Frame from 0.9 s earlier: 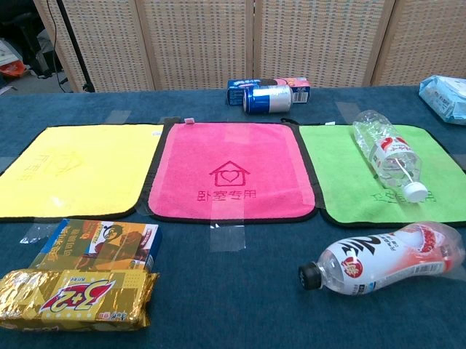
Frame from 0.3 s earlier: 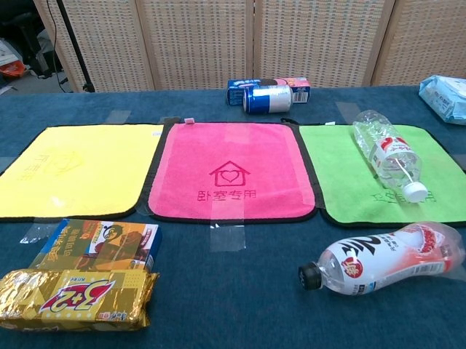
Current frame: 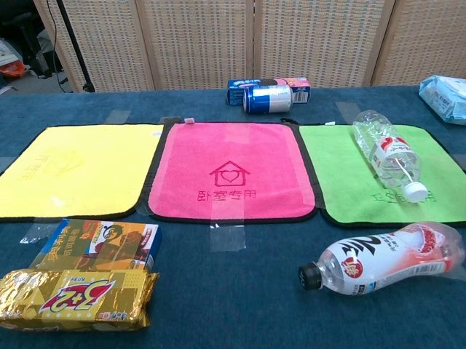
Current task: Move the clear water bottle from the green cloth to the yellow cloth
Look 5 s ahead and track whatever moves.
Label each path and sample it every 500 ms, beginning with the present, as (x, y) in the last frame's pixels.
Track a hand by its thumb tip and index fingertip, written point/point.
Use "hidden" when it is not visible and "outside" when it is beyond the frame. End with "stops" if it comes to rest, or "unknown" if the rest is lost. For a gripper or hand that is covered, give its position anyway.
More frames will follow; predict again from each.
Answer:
clear water bottle with white cap: (388, 154) (388, 154) (388, 154) (372, 154) (329, 155) (296, 155) (263, 156) (227, 156) (214, 156) stops
right robot hand: outside (432, 100)/(437, 110) (415, 119)/(417, 131) (379, 123)/(382, 136) (340, 126)/(342, 139) (308, 127)/(310, 140) (280, 124)/(281, 138) (246, 114)/(248, 128) (274, 67)/(257, 67) (317, 25)/(281, 12) outside

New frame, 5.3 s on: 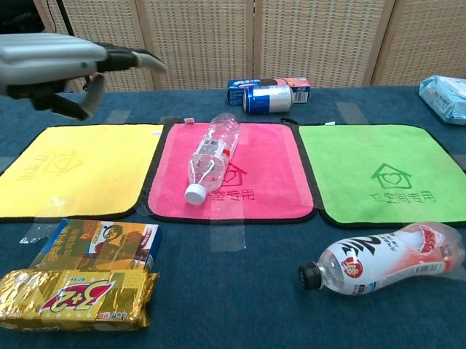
clear water bottle with white cap: (215, 156) (215, 156) (215, 156) (210, 156) (203, 156) (161, 150) (137, 148) (122, 147) (116, 147) stops
left robot hand: (100, 76)/(165, 71) (226, 110)/(267, 115) (240, 125)/(252, 146) (233, 134)/(235, 156) (224, 142)/(218, 164) (186, 134)/(173, 149) (153, 123)/(137, 136) (103, 102)/(88, 119) (60, 84)/(48, 103) outside outside

